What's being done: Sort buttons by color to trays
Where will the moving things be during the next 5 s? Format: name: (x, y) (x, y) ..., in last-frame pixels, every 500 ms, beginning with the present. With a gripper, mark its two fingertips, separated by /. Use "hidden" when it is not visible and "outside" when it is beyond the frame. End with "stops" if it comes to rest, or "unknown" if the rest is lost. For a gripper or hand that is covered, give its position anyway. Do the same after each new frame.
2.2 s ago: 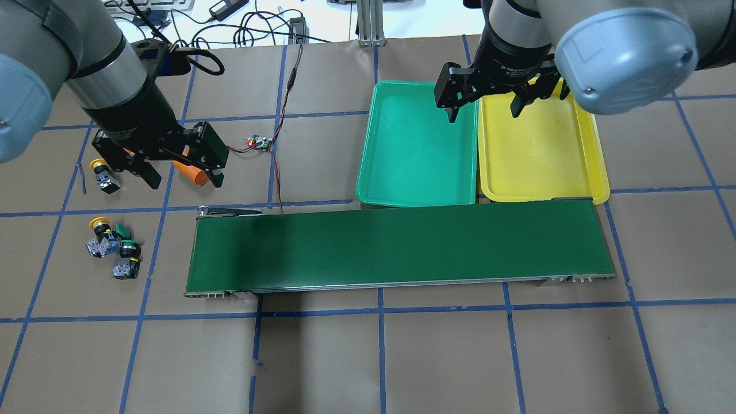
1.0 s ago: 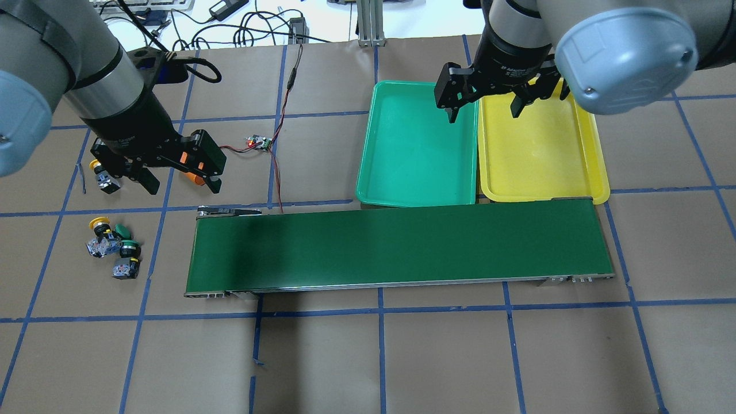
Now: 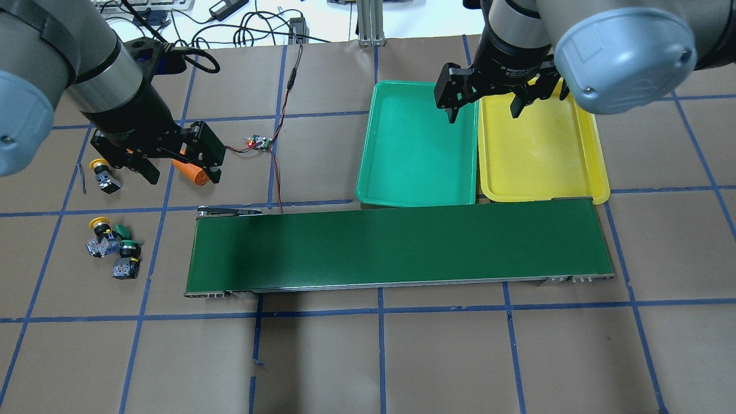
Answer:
robot's left gripper: (160, 180)/(217, 178) (162, 171)/(217, 169) (163, 172)/(217, 170) (129, 177)/(181, 170) (103, 155)/(148, 156) (108, 139)/(148, 141) (113, 132)/(151, 133) (111, 135)/(148, 136) (111, 138)/(148, 138) (114, 141)/(150, 141) (115, 143)/(151, 143)

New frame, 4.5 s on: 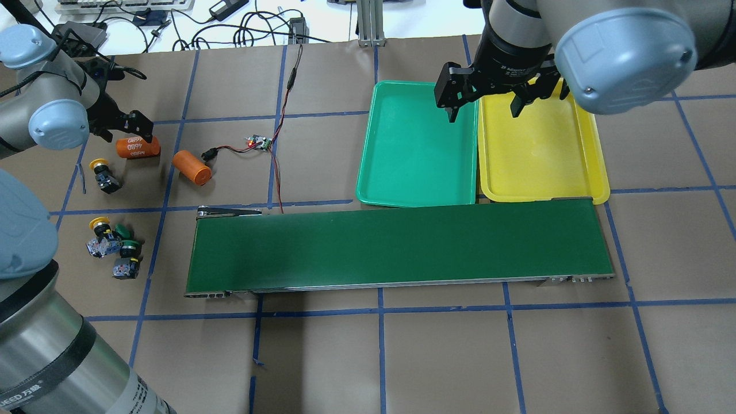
orange cylinder marked 4680: (138, 147) (138, 147) (138, 147) (137, 145) (136, 142) (149, 145) (171, 154) (201, 221) (211, 246) (213, 249) (220, 250)
robot's left gripper: (114, 141)/(150, 141) (115, 143)/(151, 143) (116, 144)/(152, 145) (117, 145)/(153, 145) (116, 140)/(149, 141) (119, 132)/(155, 134) (147, 150)/(188, 151) (178, 219)/(220, 222) (189, 242)/(229, 247) stops

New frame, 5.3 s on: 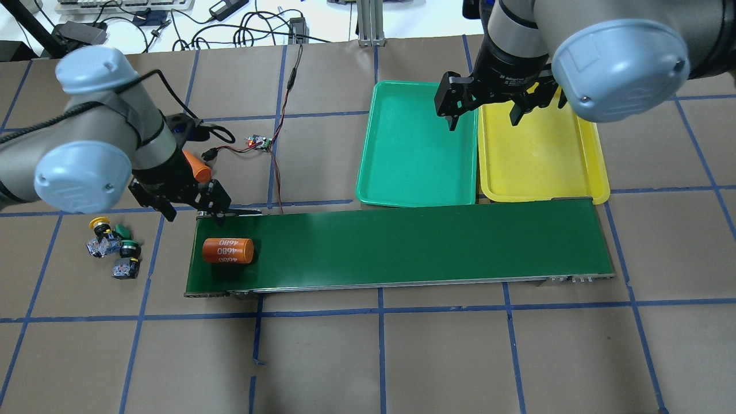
orange cylinder marked 4680: (228, 251) (236, 250) (243, 250) (252, 250) (258, 249) (267, 249) (276, 248) (286, 248) (295, 247) (303, 247) (312, 247)
plain orange cylinder: (192, 168) (192, 168) (192, 168) (192, 168) (192, 168) (192, 168) (192, 168) (192, 168) (193, 169) (185, 160) (165, 159)
robot's left gripper: (176, 219)/(221, 222) (159, 157)/(202, 164) (162, 132)/(197, 145) (170, 141)/(199, 158) (175, 147)/(201, 166) (178, 152)/(203, 170) (177, 148)/(202, 167) (180, 153)/(204, 171) (182, 157)/(206, 175) (175, 146)/(199, 162) (147, 152)/(182, 161)

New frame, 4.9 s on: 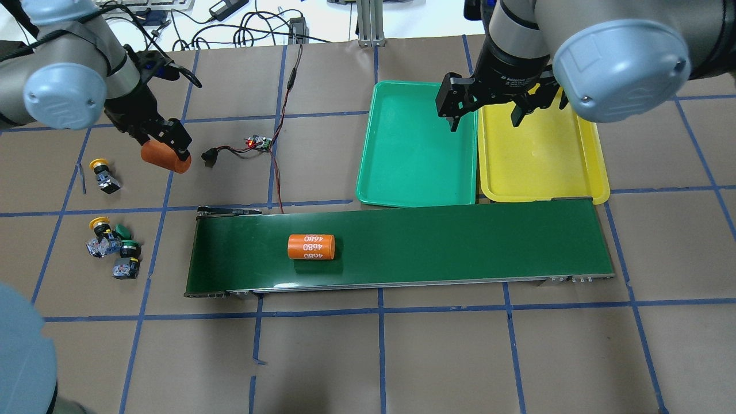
orange cylinder marked 4680: (312, 247) (317, 246) (327, 246) (338, 245) (349, 245) (358, 245) (368, 244) (376, 244) (387, 243) (396, 243) (404, 243)
plain orange cylinder: (166, 156) (160, 179) (179, 201) (200, 223) (219, 241) (229, 241) (238, 241) (247, 240) (257, 240) (266, 240) (274, 239)
robot's left gripper: (150, 149)/(184, 159) (156, 199)/(199, 195) (187, 222)/(228, 222) (193, 228)/(232, 231) (193, 233)/(235, 236) (175, 210)/(220, 212) (92, 153)/(137, 157) (89, 143)/(130, 145) (85, 146)/(123, 141) (83, 162)/(120, 154) (87, 177)/(124, 167)
robot's right gripper: (454, 125)/(511, 122) (453, 125)/(510, 121) (455, 125)/(511, 121) (458, 124)/(515, 121) (459, 127)/(515, 123) (458, 136)/(513, 132) (460, 136)/(515, 133) (477, 130)/(533, 129) (485, 127)/(542, 126) (486, 132)/(542, 132) (485, 133)/(541, 133)

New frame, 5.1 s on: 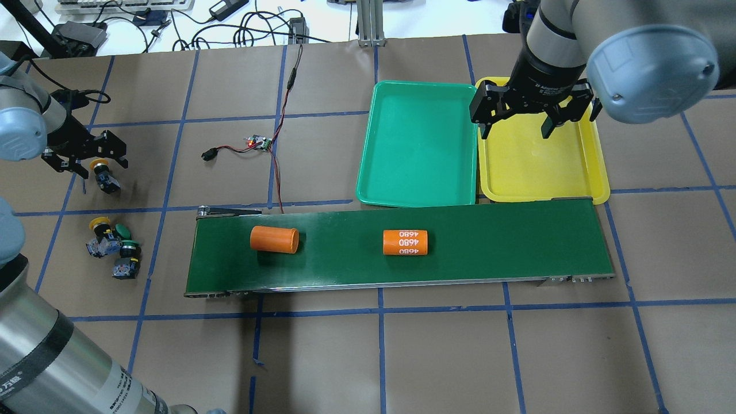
orange cylinder marked 4680: (405, 243) (412, 242) (426, 241) (436, 240) (444, 240) (453, 240) (463, 239) (472, 239) (482, 239) (491, 238) (499, 238)
plain orange cylinder: (275, 239) (281, 239) (295, 238) (303, 238) (311, 240) (319, 242) (329, 243) (337, 243) (348, 243) (356, 242) (364, 241)
yellow-capped push button: (105, 176) (105, 176) (108, 165) (149, 175) (178, 200) (207, 227) (227, 239) (235, 238) (247, 237) (255, 237) (262, 236)
robot's left gripper: (86, 178)/(122, 168) (94, 187)/(112, 181) (100, 172)/(114, 168) (139, 183)/(155, 182) (190, 228)/(206, 228) (207, 246)/(222, 245) (195, 241)/(232, 238) (141, 185)/(188, 183) (90, 190)/(136, 183) (86, 227)/(128, 217) (89, 238)/(131, 228)

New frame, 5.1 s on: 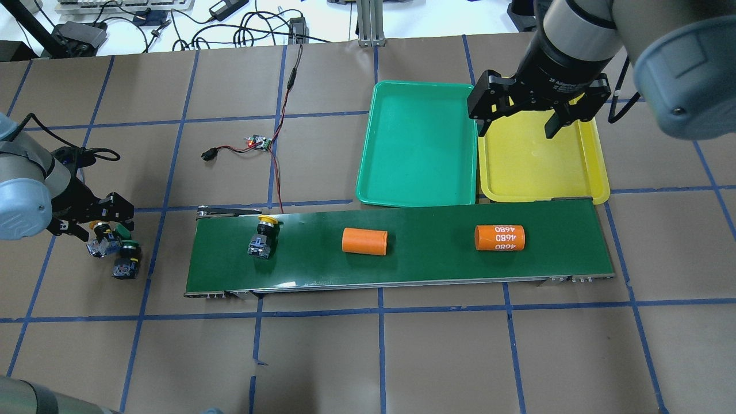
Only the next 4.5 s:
orange cylinder marked 4680: (500, 238) (511, 237) (519, 237) (529, 236) (540, 236) (550, 235) (559, 234) (569, 234) (578, 233) (587, 233)
plain orange cylinder: (365, 241) (375, 241) (384, 241) (393, 240) (404, 239) (413, 239) (423, 239) (432, 238) (442, 238) (451, 237)
yellow-capped push button: (263, 236) (274, 236) (281, 236) (291, 235) (301, 235) (310, 235) (319, 234) (329, 234) (337, 233) (346, 233)
yellow-capped push button: (105, 235) (105, 234) (108, 231) (126, 214) (187, 203) (213, 219) (224, 228) (233, 232) (242, 231) (251, 230)
robot's left gripper: (90, 239)/(131, 229) (99, 243)/(129, 235) (105, 235)/(123, 230) (126, 215)/(145, 213) (182, 200)/(201, 202) (212, 222)/(230, 224) (214, 233)/(233, 235) (201, 225)/(239, 230) (153, 182)/(197, 187) (83, 191)/(119, 202)
robot's right gripper: (480, 129)/(541, 132) (495, 111)/(559, 111) (499, 108)/(565, 107) (500, 111)/(566, 109) (500, 111)/(566, 110) (501, 114)/(567, 113) (501, 113)/(567, 113) (495, 146)/(557, 146) (487, 177)/(544, 176) (484, 192)/(537, 191)

